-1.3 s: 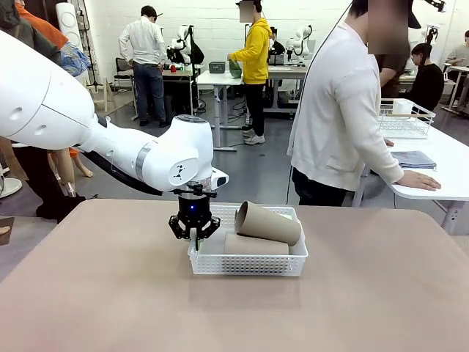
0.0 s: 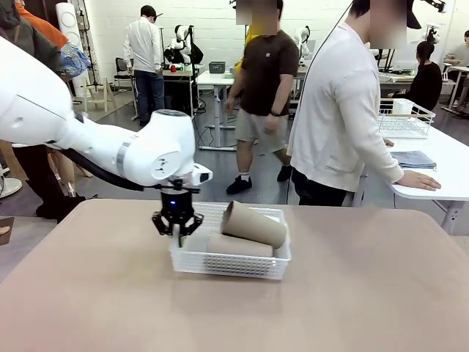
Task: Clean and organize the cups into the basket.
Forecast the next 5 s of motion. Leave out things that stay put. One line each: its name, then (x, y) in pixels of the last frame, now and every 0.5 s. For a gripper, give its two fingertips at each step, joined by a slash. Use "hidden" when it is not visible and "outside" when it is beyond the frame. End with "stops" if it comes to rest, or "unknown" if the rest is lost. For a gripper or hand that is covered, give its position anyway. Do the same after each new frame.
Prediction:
white plastic basket: (231, 243) (179, 246) (135, 247) (113, 248) (90, 249) (89, 251) (89, 252) stops
brown cup: (254, 225) (207, 231) (165, 232) (142, 231) (118, 230) (114, 231) (114, 232) (114, 232) (114, 232) (144, 241) (139, 239)
brown cup: (240, 251) (188, 256) (143, 259) (122, 258) (101, 258) (98, 260) stops
mint green cup: (253, 227) (211, 231) (174, 233) (150, 232) (126, 231) (123, 231) (123, 232) (123, 232) (123, 232) (117, 234) (117, 234)
robot's left gripper: (178, 245)/(176, 245) (124, 243)/(122, 242) (84, 241)/(82, 241) (48, 240)/(46, 240) (32, 253)/(29, 252) (49, 253)/(18, 250) (49, 248)/(23, 245) (53, 243)/(17, 240) (72, 227)/(36, 222) (140, 210)/(102, 204) (160, 215)/(124, 211)

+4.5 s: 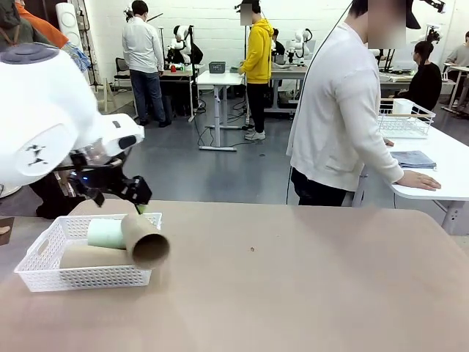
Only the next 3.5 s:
robot's left gripper: (140, 210)/(102, 204) (160, 215)/(124, 211) (161, 214)/(124, 210) (161, 215)/(125, 211) (112, 177)/(78, 183) outside outside outside

